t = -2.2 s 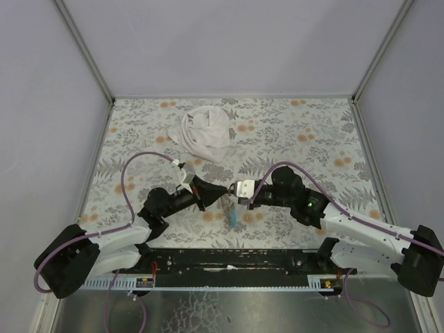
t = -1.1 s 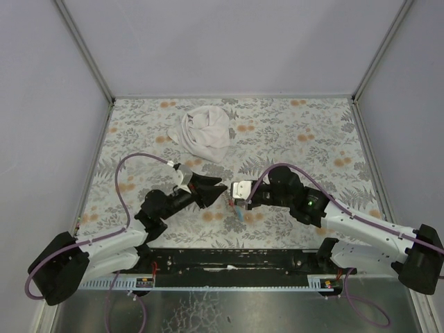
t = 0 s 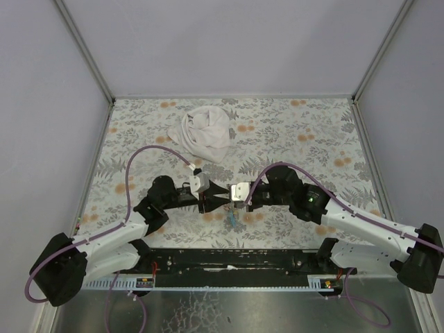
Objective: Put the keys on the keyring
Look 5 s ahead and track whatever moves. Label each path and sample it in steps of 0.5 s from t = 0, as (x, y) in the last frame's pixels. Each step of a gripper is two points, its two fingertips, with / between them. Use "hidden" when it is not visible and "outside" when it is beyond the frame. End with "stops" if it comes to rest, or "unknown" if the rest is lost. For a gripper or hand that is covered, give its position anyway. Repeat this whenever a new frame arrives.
robot's left gripper: (230, 193)/(232, 200) (231, 196)/(231, 196) (230, 189)/(230, 189) (230, 185)/(230, 185) (228, 183)/(228, 183) (225, 182)/(226, 183) (219, 180)/(222, 183) (223, 181)/(229, 191) (227, 187)/(232, 198) (228, 186)/(232, 200) (234, 193)/(234, 198)

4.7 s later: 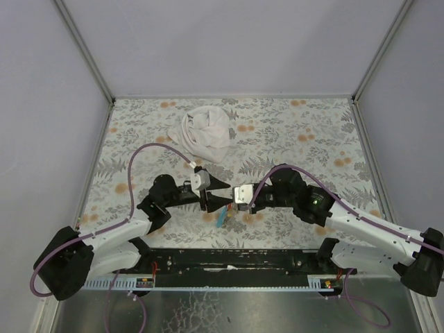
robot's left gripper: (232, 187)/(234, 199) (234, 196)/(234, 199) (233, 193)/(233, 193) (232, 193)/(232, 194) (229, 192)/(229, 192) (229, 194)/(230, 194) (230, 195)/(230, 196) (230, 195)/(230, 197) (219, 186)/(224, 195) (219, 187)/(220, 187) (222, 190)/(223, 191)
robot's right gripper: (234, 196)/(234, 196) (234, 195)/(234, 195) (237, 196)/(237, 196) (235, 199)/(235, 199) (239, 205)/(240, 200) (236, 197)/(238, 190) (231, 197)/(232, 193) stops

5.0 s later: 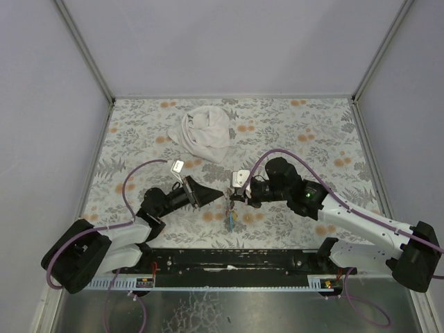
large keyring with blue handle: (229, 209) (228, 210) (228, 207) (228, 196) (229, 201) (230, 203) (228, 205) (230, 208) (230, 211) (230, 209) (230, 206)
red-tagged key: (227, 213) (226, 213) (226, 213) hidden (234, 201) (234, 203) (234, 206) (232, 212) (230, 215) (233, 210) (234, 209)
robot's left gripper: (222, 191)/(223, 191) (225, 193)/(225, 192) (226, 192)/(226, 192) (226, 180)/(226, 180) (228, 186)/(228, 186) (227, 190)/(227, 190) (228, 195)/(228, 195) (228, 196)/(228, 196) (229, 199)/(229, 199) (221, 190)/(226, 196) (218, 193)/(222, 199)
robot's right gripper: (230, 197)/(230, 197) (230, 197)/(230, 197) (230, 198)/(230, 198) (235, 208)/(235, 201) (235, 196)/(235, 189) (232, 195)/(232, 189) (232, 192)/(231, 185) (230, 198)/(229, 192) (228, 197)/(228, 197) (230, 193)/(230, 193) (230, 191)/(230, 191)

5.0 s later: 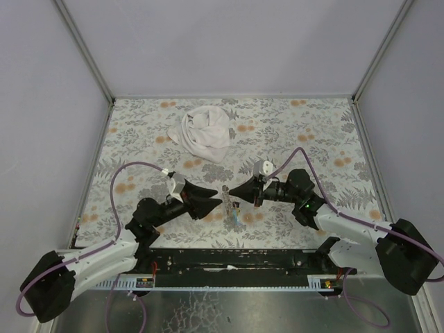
large keyring with blue handle: (230, 205) (225, 207) (227, 208) (227, 210) (227, 210) (227, 203) (229, 203) (224, 206) (225, 209) stops
red-tagged key: (234, 209) (226, 208) (225, 213) (225, 214) (225, 213) (228, 204) (229, 204) (225, 210) (221, 215) stops
robot's left gripper: (219, 193)/(223, 200) (222, 192)/(225, 200) (223, 194)/(224, 200) (224, 197)/(225, 202) (226, 199)/(226, 199) (228, 187)/(228, 187) (225, 188)/(225, 188) (222, 195)/(222, 196) (224, 198)/(224, 198) stops
robot's right gripper: (229, 191)/(229, 191) (229, 191)/(229, 191) (229, 195)/(229, 195) (228, 197)/(228, 197) (228, 198)/(228, 198) (235, 199)/(235, 192) (236, 199)/(236, 192) (228, 198)/(228, 190) (225, 199)/(225, 193) stops

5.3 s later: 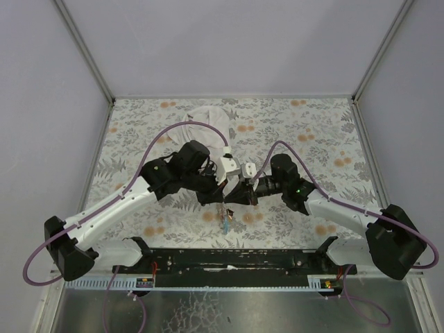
robot's left gripper: (224, 201)/(224, 201) (225, 202)/(225, 202) (225, 198)/(227, 203) (218, 193)/(222, 198) (219, 195)/(221, 201) (223, 198)/(223, 202) (223, 194)/(224, 199) (225, 196)/(226, 200) (226, 199)/(226, 199) (227, 192)/(227, 193) (230, 194)/(230, 194)
robot's right gripper: (224, 200)/(224, 199) (224, 200)/(224, 198) (226, 199)/(226, 199) (228, 199)/(228, 199) (228, 198)/(228, 198) (227, 198)/(227, 198) (227, 198)/(227, 198) (227, 198)/(227, 198) (227, 200)/(227, 200) (234, 200)/(235, 193) (256, 199)/(265, 193)

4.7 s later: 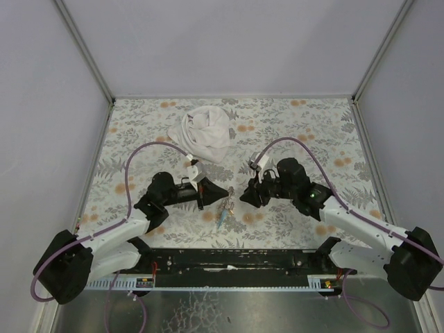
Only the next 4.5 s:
large keyring with blue handle: (225, 207) (225, 208) (225, 210) (224, 213) (222, 216) stops
green-tagged key: hidden (293, 197) (293, 197) (291, 198) (285, 201) (282, 205) (282, 207) hidden hidden hidden
robot's right gripper: (240, 198)/(244, 192) (268, 196)/(278, 192) (280, 191)/(296, 190) (278, 192)/(295, 191) (269, 196)/(282, 196) (269, 203)/(281, 202) (272, 206)/(281, 205) (277, 208)/(278, 208) (276, 203)/(276, 203) (275, 200)/(275, 200)

